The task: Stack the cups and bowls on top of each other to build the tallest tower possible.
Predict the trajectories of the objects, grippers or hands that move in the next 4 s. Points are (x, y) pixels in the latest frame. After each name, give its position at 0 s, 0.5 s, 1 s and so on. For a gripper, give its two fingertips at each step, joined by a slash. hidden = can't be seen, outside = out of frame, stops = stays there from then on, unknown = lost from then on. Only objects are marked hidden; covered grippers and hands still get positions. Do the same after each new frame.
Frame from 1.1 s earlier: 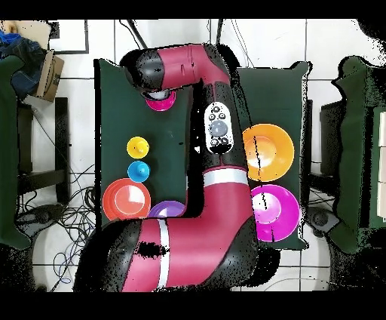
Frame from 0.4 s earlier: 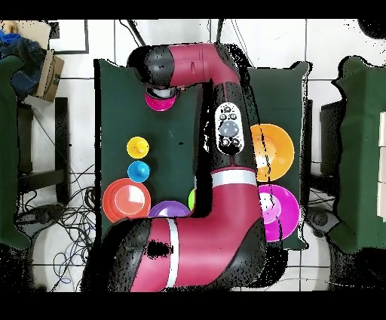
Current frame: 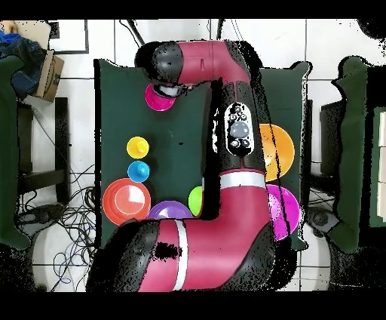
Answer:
gripper: (176, 79)/(189, 82) (184, 77)/(196, 81) (186, 86)/(198, 90) (190, 97)/(201, 101) (196, 98)/(208, 103) (197, 98)/(209, 103) (200, 95)/(212, 100) (203, 90)/(215, 95) (208, 89)/(220, 95)

